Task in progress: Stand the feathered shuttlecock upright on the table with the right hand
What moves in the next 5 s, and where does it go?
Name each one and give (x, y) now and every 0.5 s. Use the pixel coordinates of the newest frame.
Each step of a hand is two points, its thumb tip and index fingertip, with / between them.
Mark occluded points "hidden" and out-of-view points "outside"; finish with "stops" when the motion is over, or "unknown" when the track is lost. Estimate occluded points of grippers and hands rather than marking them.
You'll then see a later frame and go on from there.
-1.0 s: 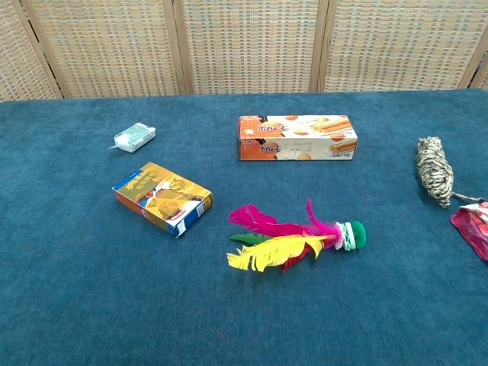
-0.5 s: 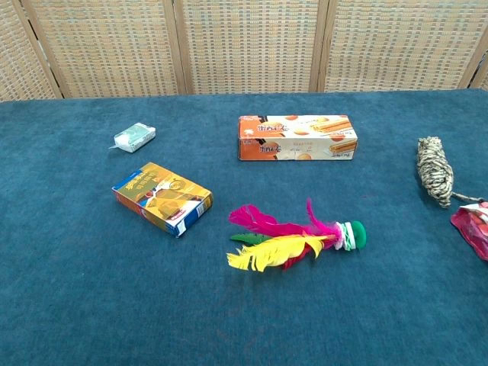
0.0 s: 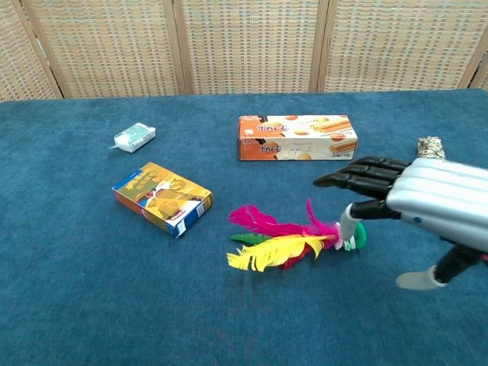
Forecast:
colorful feathered shuttlecock: (294, 238) (294, 238) (289, 234) (288, 238) (288, 238) (288, 237) (286, 237) (284, 211) (312, 188) (344, 191) (362, 204)
five-fingered robot hand: (399, 281)/(345, 238) (323, 290)/(280, 255) (299, 266)/(263, 232) (292, 249)/(256, 214) (285, 263)/(248, 230) (272, 260)/(248, 239) (261, 251)/(253, 244) (261, 204)/(258, 198) (315, 168)/(313, 161) (364, 182)/(360, 168) (395, 199)/(353, 120)

